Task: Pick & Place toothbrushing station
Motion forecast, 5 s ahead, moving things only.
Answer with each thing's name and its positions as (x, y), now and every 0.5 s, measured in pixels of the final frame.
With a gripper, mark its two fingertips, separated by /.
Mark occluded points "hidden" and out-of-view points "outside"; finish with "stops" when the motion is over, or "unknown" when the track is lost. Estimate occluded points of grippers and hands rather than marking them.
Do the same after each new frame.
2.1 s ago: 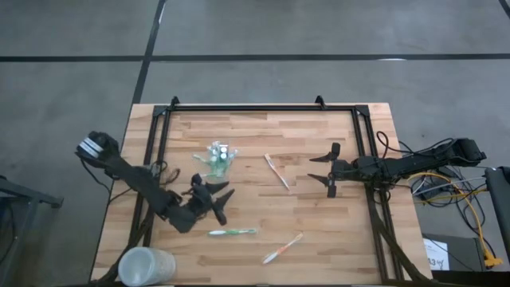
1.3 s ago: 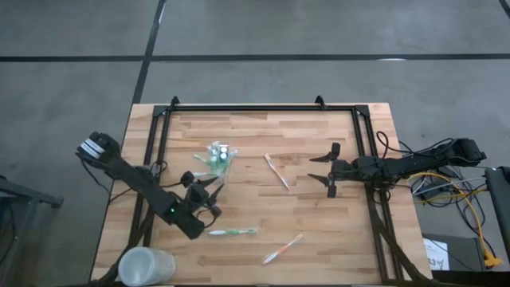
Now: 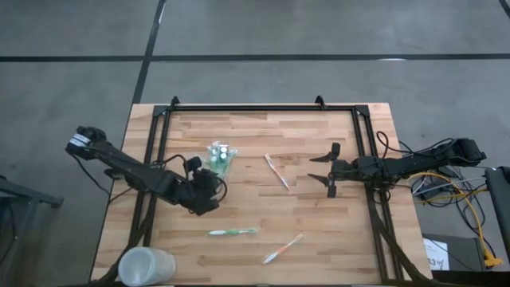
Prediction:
robot's left gripper: (219, 174)/(222, 182) (207, 167)/(213, 173) (198, 154)/(205, 155) (184, 142)/(190, 143) (184, 135)/(189, 136) (192, 122)/(198, 121) (204, 122)/(211, 121) (209, 135)/(215, 134) (214, 142)/(220, 142) stops

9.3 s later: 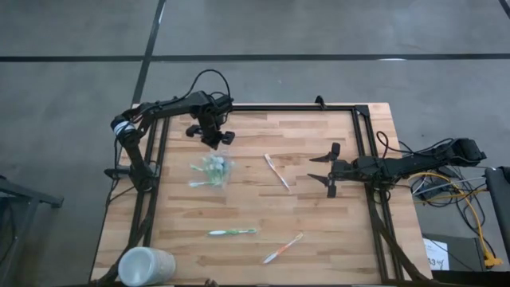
clear plastic toothbrush holder: (218, 170) (221, 171) (218, 174) (210, 177) stops
robot's left gripper: (216, 147)/(217, 147) (221, 145)/(222, 145) (218, 153)/(219, 153) (208, 157)/(209, 158) (213, 155)/(214, 156) (220, 155)/(220, 156) (221, 155)/(222, 156) (222, 158)/(223, 159) (221, 157)/(222, 160) (216, 137)/(219, 141) (219, 134)/(222, 139)

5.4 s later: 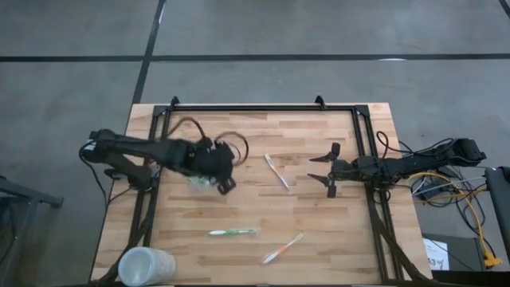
green and white toothbrush: (232, 232) (232, 232) hidden hidden hidden (231, 233) (233, 228) (229, 208) (220, 182) (212, 172) (208, 170)
robot's left gripper: (226, 161)/(229, 166) (236, 205)/(239, 212) (245, 213)/(249, 218) (249, 220)/(252, 226) (253, 230)/(254, 236) (251, 229)/(252, 234) (254, 227)/(255, 229) (251, 197)/(252, 198) (224, 169)/(226, 170) (211, 163)/(212, 164) (207, 161)/(208, 162)

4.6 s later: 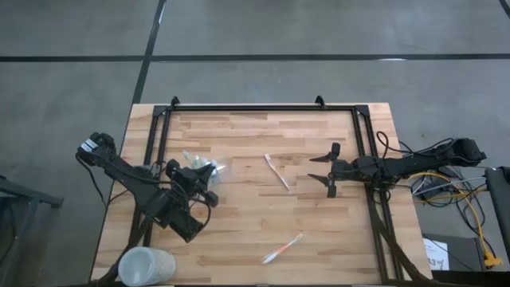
green and white toothbrush: (212, 171) (207, 170) (222, 181) (222, 183) (213, 182) (203, 172) (199, 166) (197, 165) (198, 166) (201, 171) (201, 173)
robot's left gripper: (211, 163)/(212, 164) (207, 161)/(208, 162) (225, 174)/(226, 175) (231, 179)/(232, 181) (214, 178)/(215, 179) (203, 161)/(203, 162) (199, 158)/(199, 159) (197, 156)/(197, 156) (199, 160)/(199, 161) (202, 168)/(203, 169) (201, 167)/(203, 170)

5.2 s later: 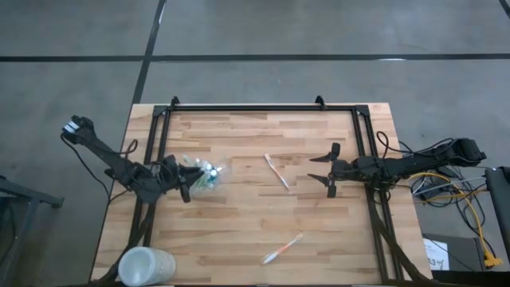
robot's left gripper: (201, 168)/(202, 171) (199, 171)/(201, 175) (196, 173)/(198, 176) (192, 161)/(195, 166) (205, 166)/(208, 173) (200, 174)/(199, 185) (183, 179)/(180, 190) (162, 179)/(158, 188) (177, 184)/(173, 192) (185, 194)/(181, 202) (188, 201)/(183, 208)

